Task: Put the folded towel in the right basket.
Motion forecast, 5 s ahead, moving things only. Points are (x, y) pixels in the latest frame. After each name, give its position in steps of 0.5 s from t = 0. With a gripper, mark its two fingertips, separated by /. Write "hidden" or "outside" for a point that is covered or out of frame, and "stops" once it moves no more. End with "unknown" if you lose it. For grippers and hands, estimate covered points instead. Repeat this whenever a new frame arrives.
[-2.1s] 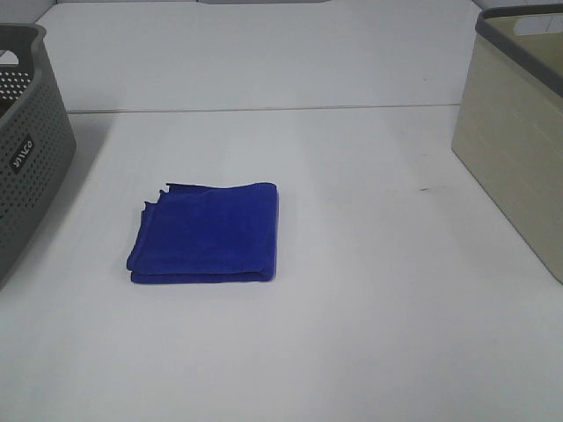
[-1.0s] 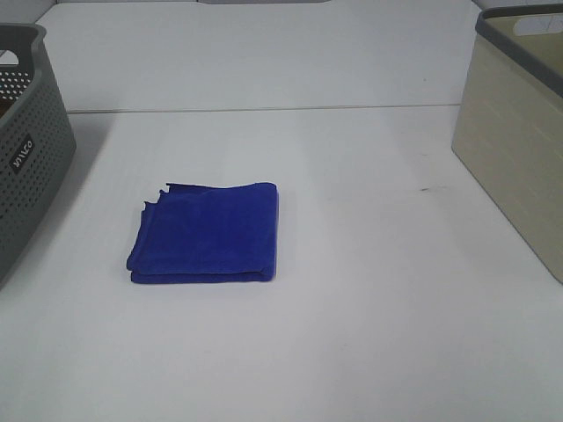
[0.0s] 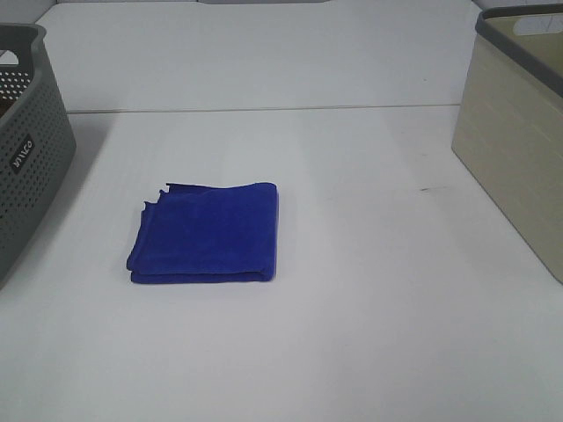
folded blue towel: (209, 233) (209, 233) (209, 233) (209, 233) (209, 233) (209, 233) (209, 233) (209, 233) (163, 241) (130, 247) (212, 164)
black robot gripper: outside outside outside outside outside (358, 116)/(434, 150) (267, 172)/(329, 199) (246, 197)/(302, 220) (197, 230)/(232, 241) (167, 241)/(185, 242) (235, 143)/(249, 144)

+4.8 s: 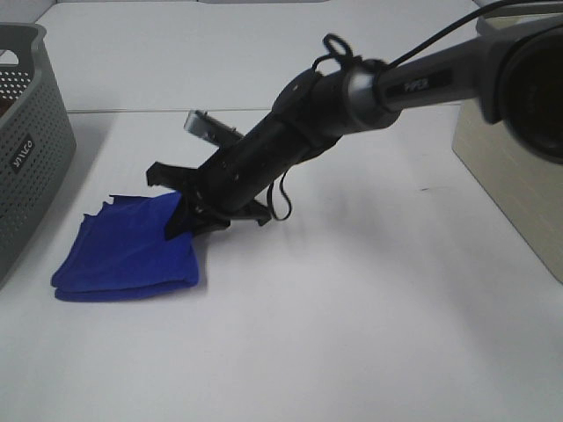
folded blue towel: (131, 248) (340, 69) (545, 19) hidden hidden hidden hidden hidden hidden hidden hidden
black robot gripper: (167, 236)/(182, 235) (304, 51)/(315, 54) outside outside outside (522, 27)/(561, 44) outside outside outside outside outside

